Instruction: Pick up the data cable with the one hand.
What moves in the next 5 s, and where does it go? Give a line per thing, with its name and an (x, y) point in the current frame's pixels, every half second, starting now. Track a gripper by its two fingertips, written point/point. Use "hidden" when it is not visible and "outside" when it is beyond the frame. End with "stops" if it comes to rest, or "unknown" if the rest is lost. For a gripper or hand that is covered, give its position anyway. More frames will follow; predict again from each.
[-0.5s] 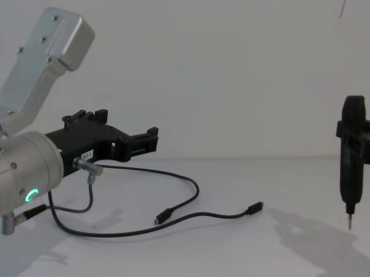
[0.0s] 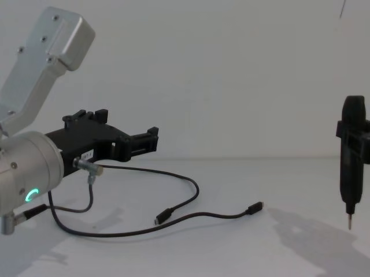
robot's left gripper: (108, 110)/(157, 129) (112, 117)/(157, 139) (134, 143)/(173, 166) (169, 171)/(200, 198) (188, 185)/(215, 213) (196, 189)/(221, 220) (206, 198)/(227, 227) (213, 205)/(223, 220) (216, 207)/(217, 209) (210, 200)/(211, 202) (196, 197)/(197, 199)

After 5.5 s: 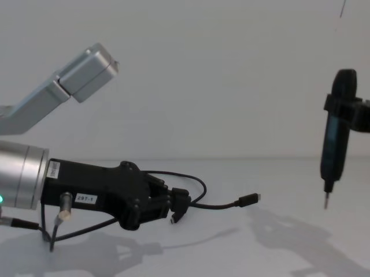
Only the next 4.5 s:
black test pen: (338, 131) (303, 109) (277, 98) (269, 98) (269, 113) (276, 128) (279, 133) (278, 134) (276, 129) (274, 125)
robot's right gripper: (330, 104)/(345, 104) (294, 74)/(308, 78) (268, 66)/(282, 70) (264, 70)/(277, 73) (265, 88)/(277, 89) (270, 104)/(283, 104) (273, 109)/(285, 109) (274, 108)/(285, 110) (273, 102)/(284, 105) (270, 98)/(281, 101)

